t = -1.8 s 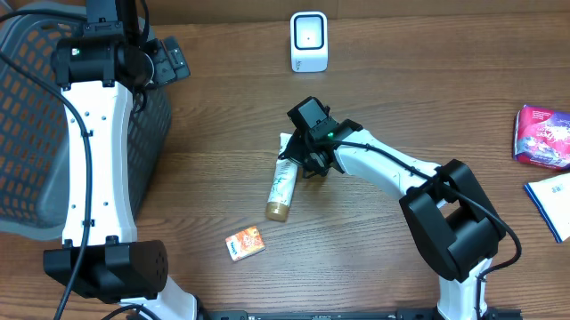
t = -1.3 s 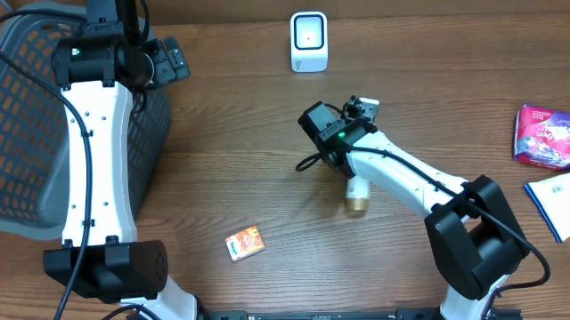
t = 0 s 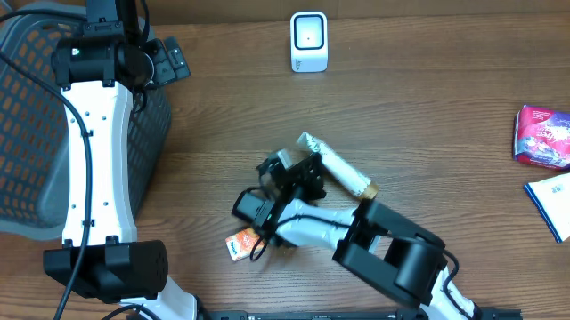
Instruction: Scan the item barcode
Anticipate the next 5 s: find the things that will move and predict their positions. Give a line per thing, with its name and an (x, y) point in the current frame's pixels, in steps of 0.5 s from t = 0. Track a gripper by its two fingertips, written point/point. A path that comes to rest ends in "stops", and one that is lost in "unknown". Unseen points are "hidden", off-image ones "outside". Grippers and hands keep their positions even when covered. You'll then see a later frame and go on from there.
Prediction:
white tube with gold cap: (338, 167) (331, 172) (331, 172) (331, 172) (301, 180) (271, 189) (265, 188) (276, 180) (283, 174) stops
robot's right gripper: (320, 157)/(322, 156) (295, 191)/(317, 175) (317, 196)/(341, 173) (336, 194)/(361, 170) (340, 193)/(341, 192) (272, 228)/(273, 227) (276, 195)/(278, 196) (287, 198)/(289, 199) (294, 172)/(312, 185) (328, 169)/(328, 169) (299, 164)/(299, 164)

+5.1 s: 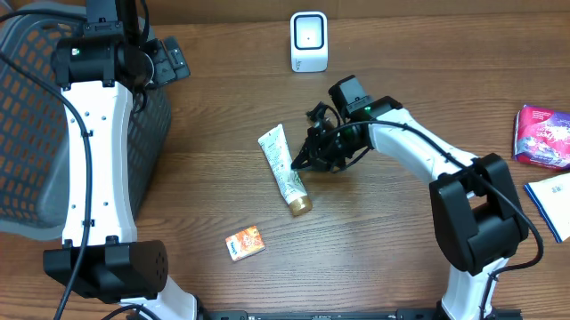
white tube with gold cap: (286, 172) (286, 172) (286, 172) (290, 171) (300, 170) (301, 169) (301, 169) (300, 170) (294, 171) stops
robot's right gripper: (293, 168)/(293, 168) (275, 180)/(275, 180) (275, 182)/(275, 182) (274, 182)/(274, 182) (278, 177)/(278, 177) (295, 154)/(295, 154) (316, 162)/(316, 162) (317, 169)/(317, 169) (315, 194)/(315, 194) (289, 214)/(307, 214) (285, 176)/(320, 177)

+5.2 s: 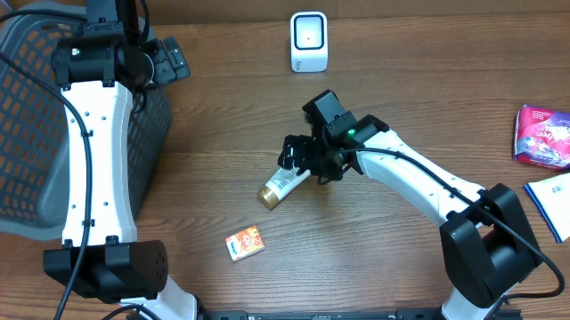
white tube with gold cap: (297, 173) (297, 173) (297, 173) (296, 173) (295, 172) (294, 170) (309, 168) (324, 163) (334, 162) (343, 158) (348, 147)
robot's right gripper: (282, 161)/(314, 170) (310, 137)/(345, 155) (312, 145)/(339, 174) (301, 142)/(319, 175) (303, 159)/(309, 167) (304, 157)/(305, 158) (324, 160)/(325, 161) (325, 147)/(325, 148) (350, 146)/(350, 146) (361, 144)/(361, 144) (367, 144)/(367, 144)

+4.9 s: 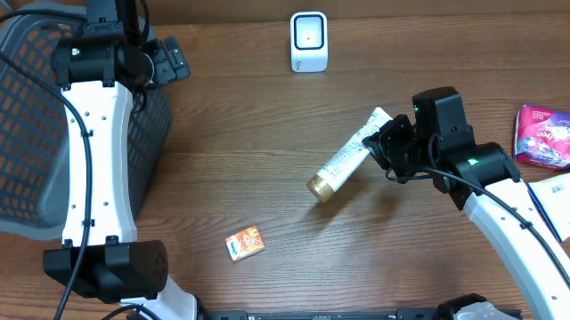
white tube with gold cap: (349, 156) (342, 114) (335, 72) (320, 75) (324, 65) (309, 110) (315, 115) (329, 148) (340, 160) (337, 160) (326, 150)
robot's right gripper: (366, 144)/(367, 144) (369, 126)/(369, 126) (346, 59)/(346, 59) (326, 69)/(326, 69) (328, 60)/(328, 60) (312, 100)/(312, 100) (313, 70)/(313, 70) (345, 143)/(345, 144) (336, 140)/(368, 161) (320, 147)/(345, 159) (332, 152)/(335, 153)

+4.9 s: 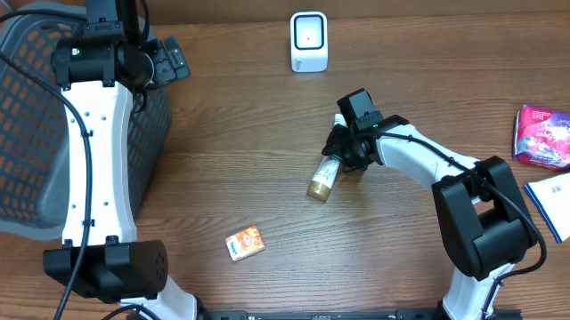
white tube with gold cap: (331, 159) (304, 115) (297, 74) (296, 35) (283, 32) (283, 30) (285, 50) (284, 105) (304, 153) (337, 126) (348, 151)
robot's right gripper: (333, 153)/(335, 154) (300, 122)/(303, 122) (288, 69)/(289, 65) (288, 30)/(289, 26) (274, 33)/(274, 29) (275, 34)/(275, 31) (274, 28)/(275, 26) (247, 98)/(248, 100) (307, 149)/(310, 149) (340, 123)/(342, 124) (330, 136)/(366, 145)

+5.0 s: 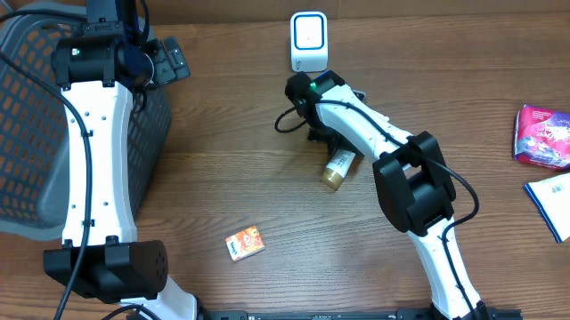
white tube with gold cap: (348, 151) (353, 151) (360, 152) stops
robot's right gripper: (330, 136)/(366, 145) (310, 104)/(353, 112) (348, 78)/(382, 107) (426, 39)/(454, 73) outside (491, 21)/(546, 39) (423, 86)/(457, 106) (394, 118)/(408, 152) (379, 116)/(392, 148) (363, 122)/(387, 139) (367, 136)/(399, 151)

